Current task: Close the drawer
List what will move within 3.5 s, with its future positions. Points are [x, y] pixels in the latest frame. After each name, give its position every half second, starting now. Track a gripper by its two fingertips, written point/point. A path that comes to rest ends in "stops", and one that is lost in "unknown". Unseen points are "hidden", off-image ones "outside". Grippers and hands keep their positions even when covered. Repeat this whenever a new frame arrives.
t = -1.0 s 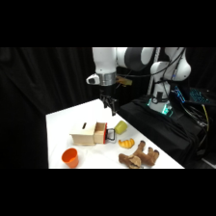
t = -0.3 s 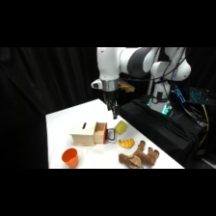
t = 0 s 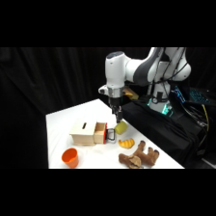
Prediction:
wooden drawer with red front and black handle: [101, 133] [101, 133] [101, 133] [99, 133] [93, 133] [88, 132] stops
wooden box with slotted top: [83, 132] [83, 132] [83, 132] [83, 132] [81, 130] stops
robot gripper: [113, 116]/[118, 123] [116, 127]/[118, 130] [113, 133]/[114, 134] [107, 135]/[108, 137] [99, 137]/[100, 138] [93, 135]/[94, 136] [92, 128]/[93, 129] [92, 121]/[93, 123]

